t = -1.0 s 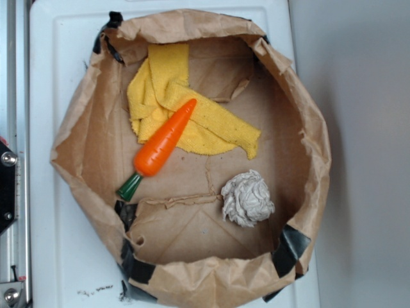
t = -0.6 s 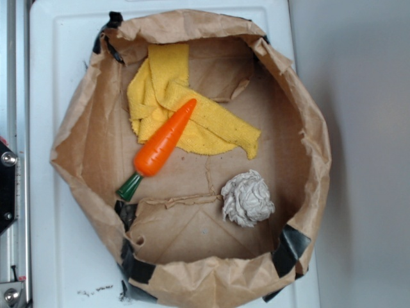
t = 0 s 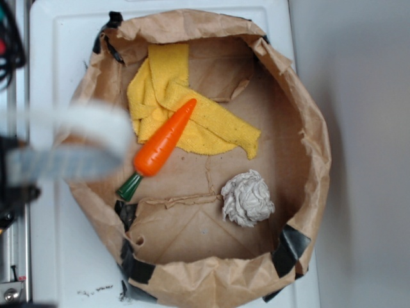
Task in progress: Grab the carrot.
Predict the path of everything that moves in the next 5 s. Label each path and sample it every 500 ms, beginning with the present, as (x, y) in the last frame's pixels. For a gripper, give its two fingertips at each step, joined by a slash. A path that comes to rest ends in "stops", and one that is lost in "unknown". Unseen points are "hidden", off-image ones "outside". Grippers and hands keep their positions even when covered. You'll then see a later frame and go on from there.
black robot gripper: outside (35, 157)/(45, 99) (81, 139)/(93, 81) (90, 136)/(102, 79) (107, 157)/(111, 98) (135, 176)/(128, 116) (167, 176)/(158, 116) (160, 174)/(141, 120) (151, 170)/(122, 122) (175, 159)/(146, 117) (181, 164)/(157, 128)

